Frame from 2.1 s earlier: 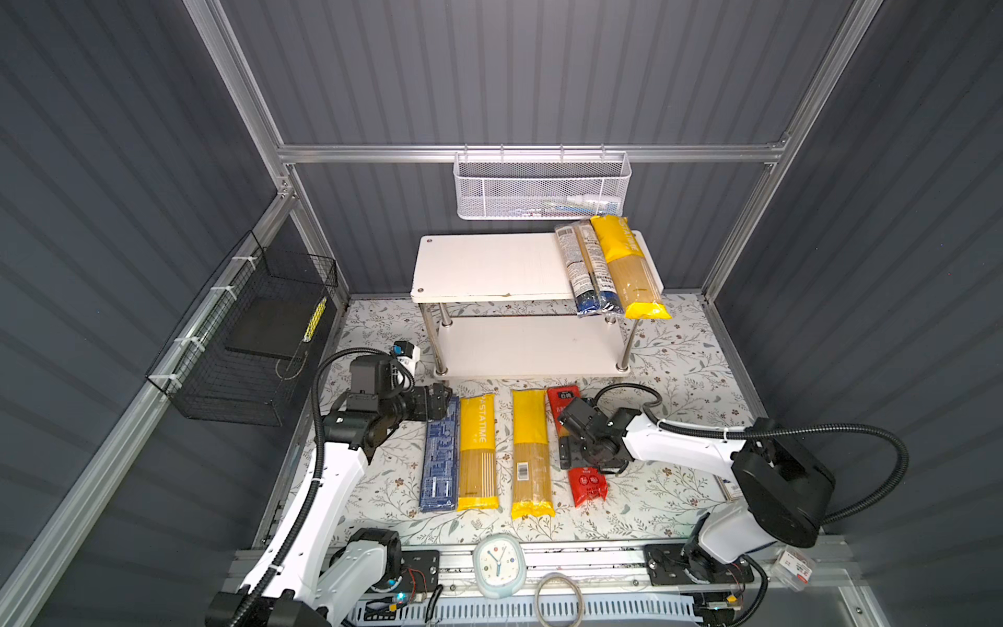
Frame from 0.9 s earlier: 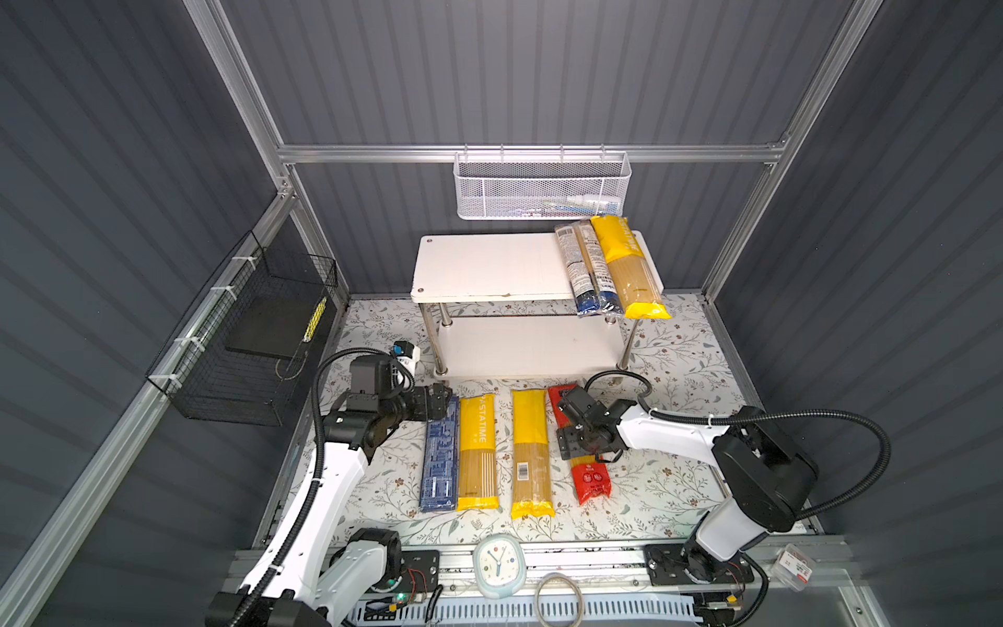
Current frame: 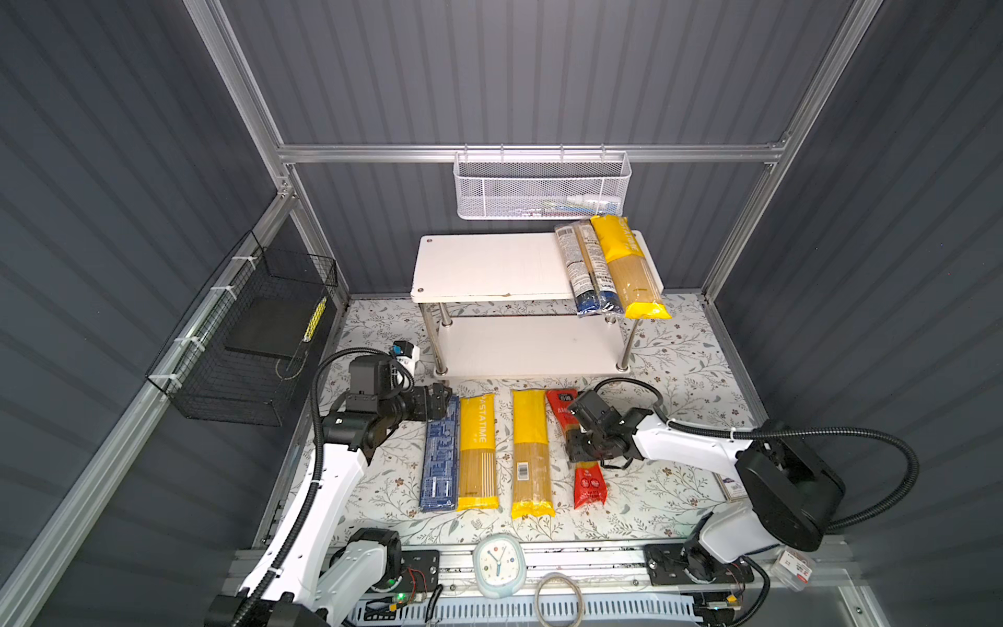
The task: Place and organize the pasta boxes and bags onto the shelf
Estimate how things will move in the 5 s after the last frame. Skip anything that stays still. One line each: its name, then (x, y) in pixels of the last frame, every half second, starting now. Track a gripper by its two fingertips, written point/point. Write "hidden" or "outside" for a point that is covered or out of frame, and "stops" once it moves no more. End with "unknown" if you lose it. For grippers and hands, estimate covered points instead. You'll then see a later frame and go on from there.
red spaghetti bag: (577, 447) (574, 453) (574, 453) (574, 453) (574, 453) (573, 454) (572, 457) (572, 454) (551, 439) (529, 410) (518, 361)
robot's right gripper: (567, 450)/(587, 448) (562, 445)/(592, 443) (559, 457)/(596, 453) (555, 456)/(592, 450) (552, 450)/(588, 444) (559, 448)/(583, 445) (561, 451)/(575, 451) (562, 446)/(575, 447) (538, 433)/(549, 432) (516, 397)/(526, 395) (505, 342)/(514, 342)

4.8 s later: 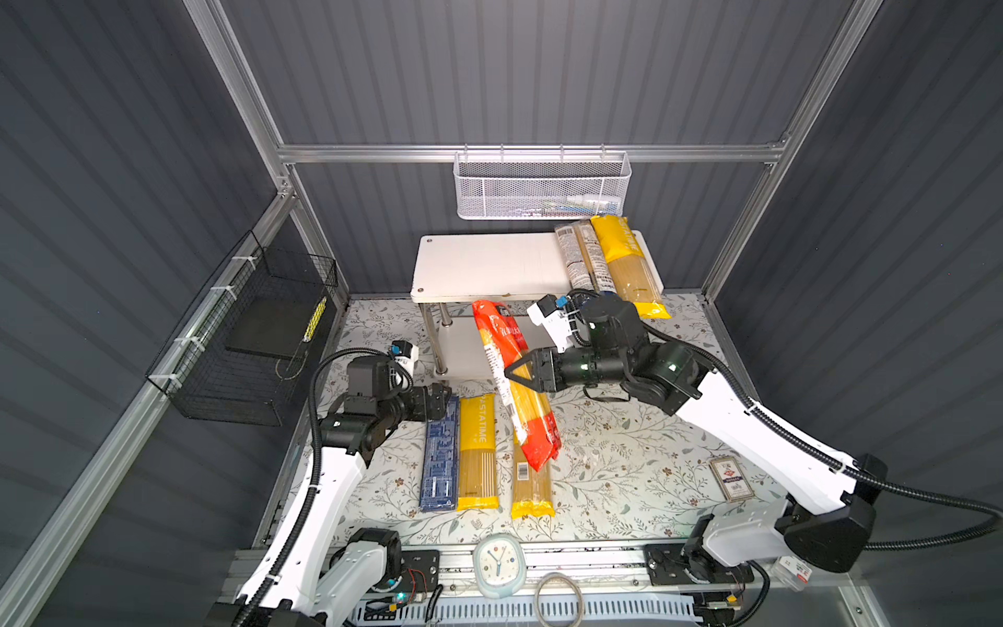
red spaghetti bag: (519, 384) (516, 327) (515, 278) (518, 268) (514, 273) (501, 281) stops
robot's left gripper: (413, 387)/(450, 390) (412, 387)/(449, 390) (411, 387)/(449, 390) (411, 386)/(449, 390) (410, 386)/(448, 390) (410, 387)/(448, 390) (409, 386)/(448, 390) (409, 386)/(447, 390) (405, 389)/(444, 387) (409, 413)/(445, 404) (415, 427)/(449, 416)
robot's right gripper: (505, 373)/(515, 370) (505, 298)/(514, 300) (506, 271)/(515, 275) (508, 258)/(516, 263) (506, 256)/(517, 262) (505, 237)/(519, 246) (499, 273)/(522, 270) (567, 320)/(601, 309) (563, 398)/(594, 380) (556, 431)/(589, 417) (529, 452)/(568, 449)

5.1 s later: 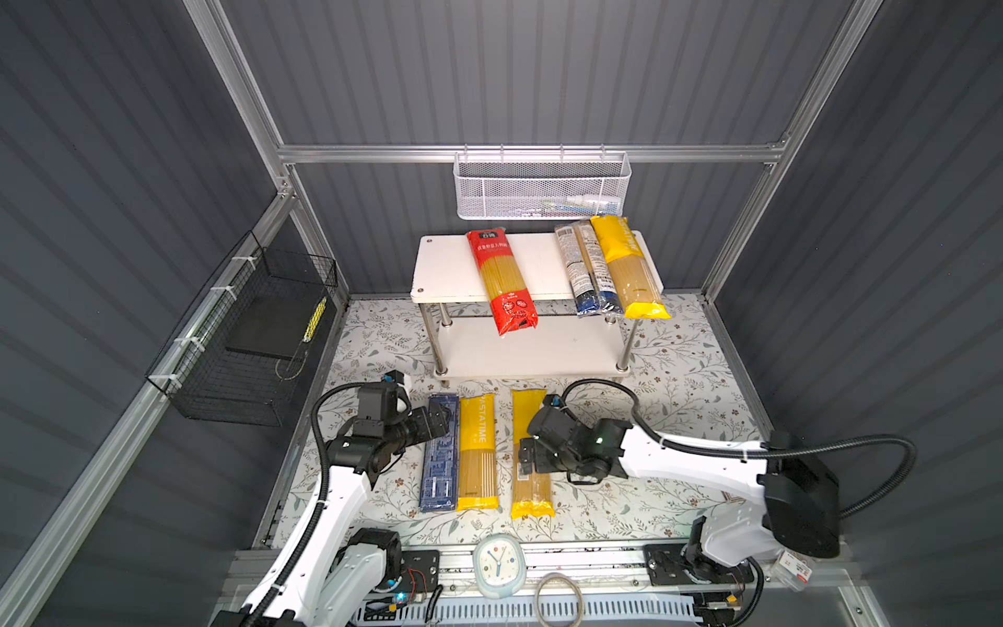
yellow spaghetti bag with barcode: (531, 453) (531, 453) (531, 453) (531, 453) (531, 453) (531, 452) (531, 451) (541, 458) (552, 455) (577, 437) (591, 409)
robot's left gripper: (415, 421)/(450, 411) (413, 390)/(451, 389) (409, 397)/(448, 398) stops
robot's right gripper: (520, 455)/(560, 452) (515, 451)/(555, 448) (511, 455)/(550, 453) (514, 459)/(553, 456) (513, 458)/(552, 455) (510, 458)/(548, 454) (521, 457)/(544, 456) (533, 461)/(548, 461) (546, 460)/(556, 459) (572, 438)/(583, 438) (586, 411)/(597, 410)

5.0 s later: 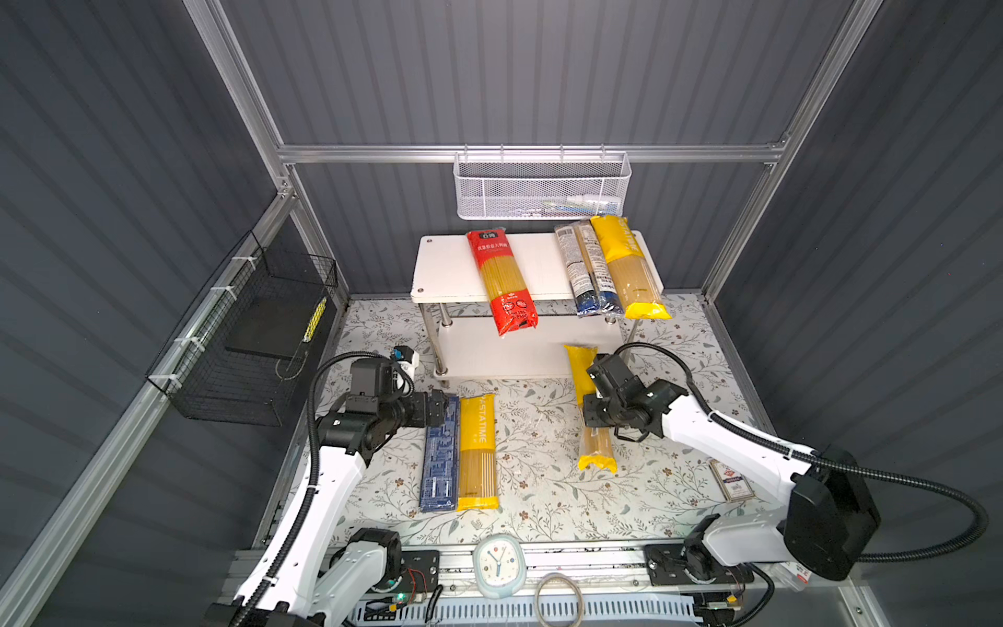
yellow spaghetti bag with barcode: (591, 409) (589, 389) (588, 371) (585, 373) (584, 373) (583, 373) (583, 371) (582, 366) stops
robot's right gripper: (586, 411)/(597, 410) (583, 388)/(595, 387) (583, 368)/(596, 367) (574, 351)/(594, 351) (571, 379)/(599, 378) (571, 428)/(597, 426) (563, 429)/(590, 427) (560, 411)/(586, 410) (555, 404)/(581, 401) (517, 440)/(547, 434) (495, 446)/(530, 436)

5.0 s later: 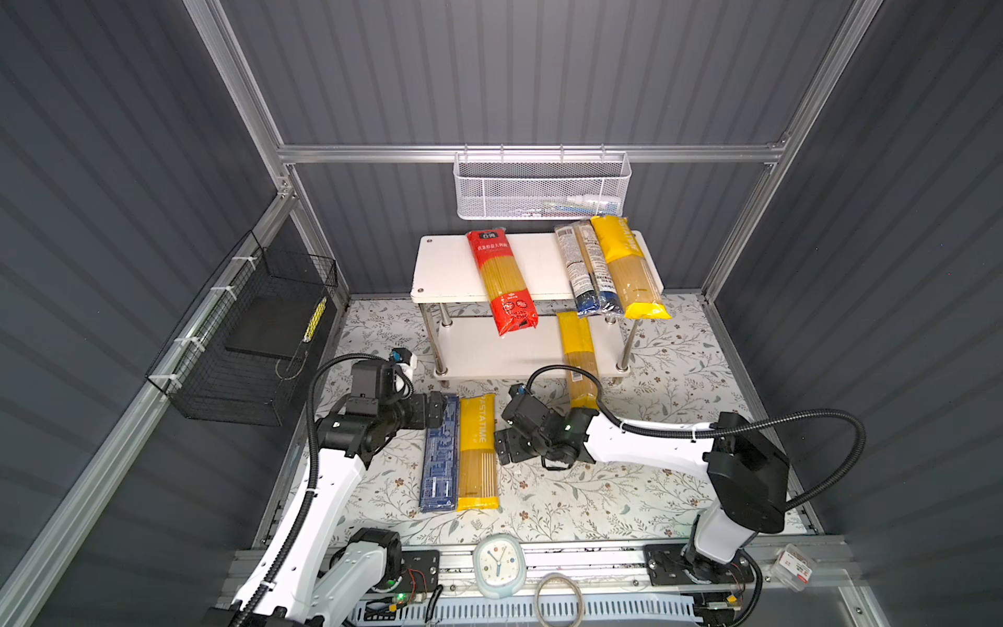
yellow spaghetti bag with white lettering: (478, 451) (478, 451) (478, 451) (478, 451) (478, 451) (486, 451) (495, 450) stops
robot's right gripper: (495, 446)/(530, 436) (476, 452)/(514, 440) (459, 462)/(497, 448) (460, 464)/(498, 449) (460, 467)/(497, 452) (471, 468)/(509, 454) (492, 477)/(529, 461) (482, 472)/(518, 455) (482, 471)/(518, 455) (489, 468)/(515, 456) (495, 463)/(510, 457)

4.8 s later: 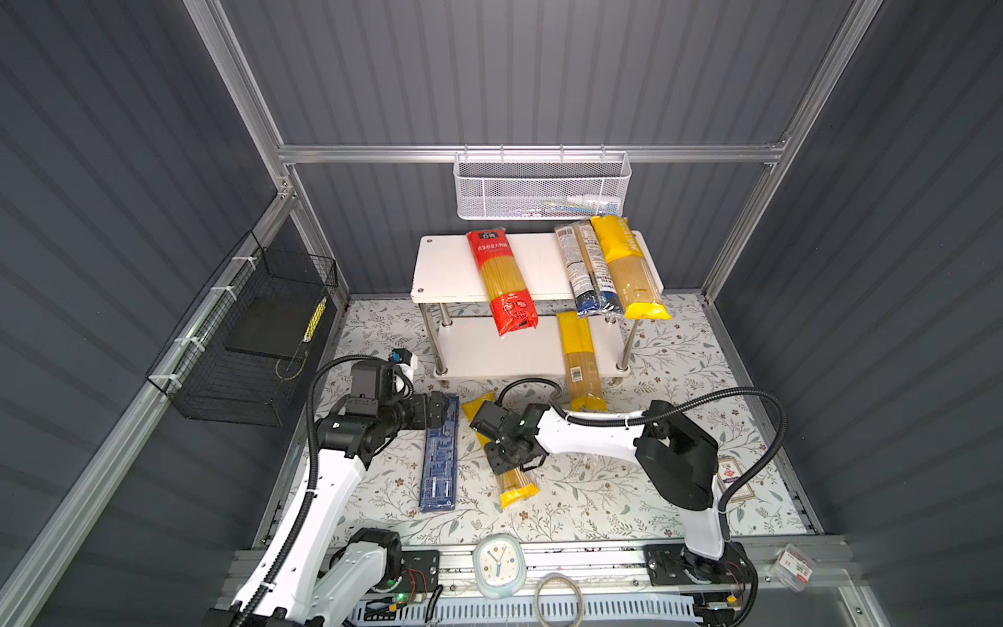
yellow spaghetti bag with white lettering: (500, 448) (507, 450) (513, 447) (519, 439) (529, 409) (523, 384) (529, 366) (527, 356) (525, 347) (521, 353) (521, 355)
robot's left gripper: (410, 400)/(448, 400) (412, 442)/(446, 433) (420, 421)/(453, 417) stops
robot's right gripper: (494, 463)/(510, 457) (504, 465)/(518, 460) (510, 460)/(522, 455) (516, 451)/(527, 446) (525, 422)/(536, 420) (518, 395)/(528, 394) (523, 372)/(533, 373) (524, 369)/(534, 371) (518, 361)/(533, 363) (508, 348)/(532, 351) (495, 398)/(522, 391)

